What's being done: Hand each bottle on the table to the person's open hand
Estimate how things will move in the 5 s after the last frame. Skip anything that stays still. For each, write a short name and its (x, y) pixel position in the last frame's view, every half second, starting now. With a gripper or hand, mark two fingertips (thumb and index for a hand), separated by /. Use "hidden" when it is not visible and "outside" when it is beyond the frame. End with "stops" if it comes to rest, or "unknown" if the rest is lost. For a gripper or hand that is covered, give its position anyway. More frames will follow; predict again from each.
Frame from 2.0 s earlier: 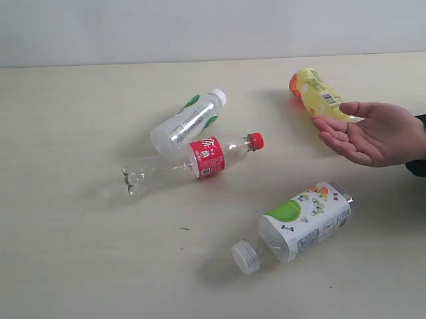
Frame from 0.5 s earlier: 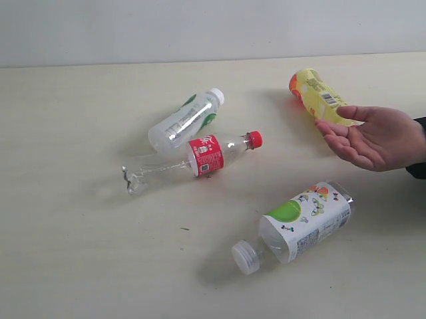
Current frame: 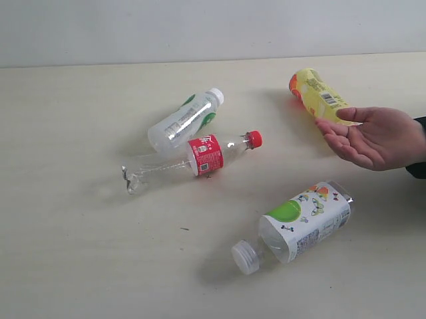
clear cola bottle with red label: (192, 161) (192, 161) (192, 161) (192, 161) (192, 161) (192, 161) (192, 161) (193, 167) (197, 170) (216, 143) (296, 92)
person's hand: (337, 114)/(316, 121) (337, 115)/(316, 121) (337, 116)/(313, 125) (337, 118)/(307, 133) (335, 119)/(307, 135) (334, 120)/(306, 138) stops
robot's left gripper: outside outside (47, 70)/(48, 70) (179, 126)/(200, 163) (174, 139)/(188, 181) (177, 150)/(189, 192) (179, 150)/(191, 192) (177, 168)/(188, 208) (178, 177)/(185, 199) (192, 164)/(204, 185) (287, 131)/(321, 132)

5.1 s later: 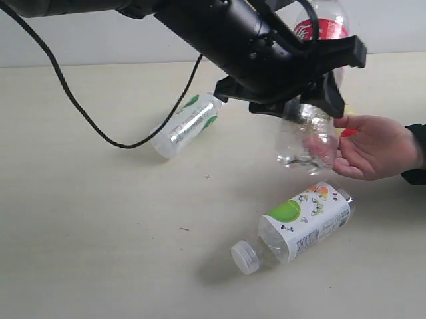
clear cola bottle with red label: (314, 81) (300, 77) (344, 107) (370, 128) (375, 137) (371, 137) (367, 138) (367, 138) (364, 136) hidden hidden
person's hand: (334, 122)/(305, 140) (331, 119)/(306, 137) (331, 118)/(304, 136) (331, 118)/(304, 136) (331, 118)/(304, 136) (332, 119)/(306, 137) (333, 119)/(308, 137) (335, 118)/(310, 138) (343, 112)/(322, 131) outside outside
robot's left gripper: (311, 127)/(349, 123) (291, 107)/(332, 103) (341, 137)/(383, 134) (361, 162)/(399, 154) (383, 176)/(422, 164) (371, 170)/(407, 156) (363, 173)/(417, 154) (359, 172)/(421, 154) (347, 138)/(415, 123) (288, 80)/(348, 92) (272, 50)/(318, 78)

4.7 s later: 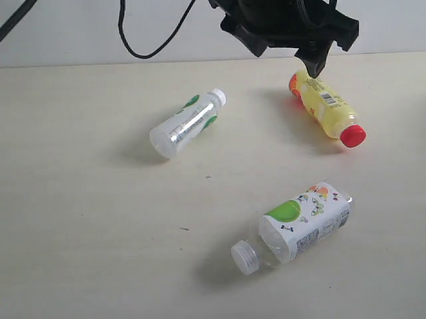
frosted bottle with green leaf label: (187, 124) (187, 124) (187, 124) (187, 124) (186, 124) (185, 124) (184, 124) (209, 104) (264, 112) (311, 116) (345, 127)
robot's left gripper: (272, 57)/(326, 78) (284, 56)/(304, 70) (274, 53)/(274, 53) (198, 73)/(203, 76) (182, 99)/(220, 129) (180, 112)/(215, 141) (184, 121)/(205, 139) (203, 103)/(230, 120) (253, 118)/(294, 127) (284, 137)/(332, 137) (346, 143)/(395, 129)

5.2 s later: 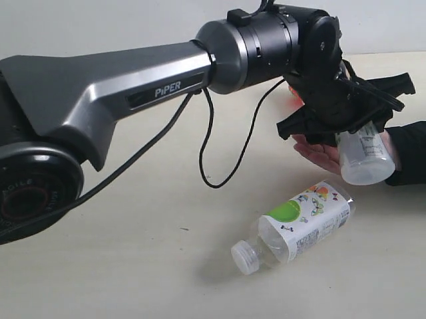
frosted bottle with green leaf label: (355, 133) (347, 132) (345, 130) (343, 129) (357, 128) (421, 125) hidden hidden hidden hidden hidden
person's hand: (321, 118)/(294, 135) (321, 117)/(294, 134) (322, 115)/(297, 130) (323, 112)/(299, 127) (337, 108)/(319, 125) (390, 96)/(389, 126) outside outside (329, 90)/(308, 100) (326, 94)/(302, 107) (322, 98)/(297, 114)
robot's left gripper: (350, 148)/(396, 134) (342, 147)/(386, 135) (330, 149)/(385, 133) (323, 141)/(388, 128) (309, 111)/(381, 107) (274, 90)/(297, 101) (194, 138)/(194, 138) (176, 125)/(177, 125) (176, 125)/(176, 125) (155, 146)/(155, 147) (203, 154)/(211, 161)

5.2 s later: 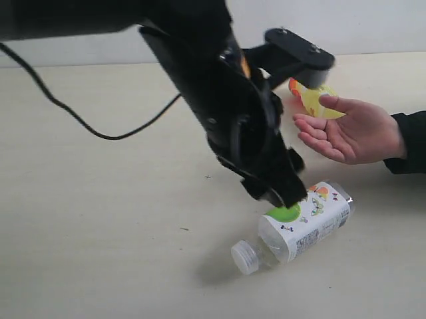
wide clear bottle with white fruit label: (297, 225) (297, 225) (294, 222) (285, 220) (296, 211) (341, 143) (355, 112) (343, 124) stops
person's hand: (320, 100)/(294, 117) (320, 100)/(295, 118) (320, 100)/(295, 118) (319, 101)/(295, 119) (319, 103)/(296, 120) (319, 104)/(297, 121) (320, 106)/(298, 124) (321, 108)/(298, 126) (321, 108)/(298, 127) (319, 110)/(289, 132) (323, 109)/(294, 124)
robot's left gripper: (252, 165)/(279, 203) (291, 184)/(326, 239) (286, 193)/(319, 245) (280, 213)/(302, 249) (278, 208)/(307, 244) (338, 141)/(393, 162) (344, 115)/(395, 111) (332, 128)/(379, 120) (332, 129)/(379, 120) (319, 133)/(388, 123) (326, 98)/(406, 94)

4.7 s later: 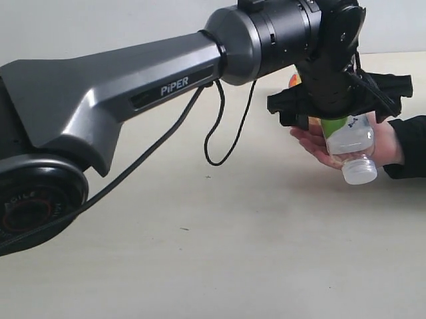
person's hand: (320, 110)/(291, 130) (323, 109)/(294, 124) outside outside outside outside (308, 127)/(280, 136) stops
robot's left gripper: (321, 130)/(392, 124) (320, 77)/(387, 87) (312, 42)/(313, 42) (227, 37)/(227, 37) (142, 63)/(143, 63) (56, 168)/(56, 169) (49, 270)/(49, 270) (50, 273)/(50, 274) stops
robot's right gripper: outside outside outside outside outside outside outside outside outside (363, 33)/(369, 32) (329, 61)/(359, 53)

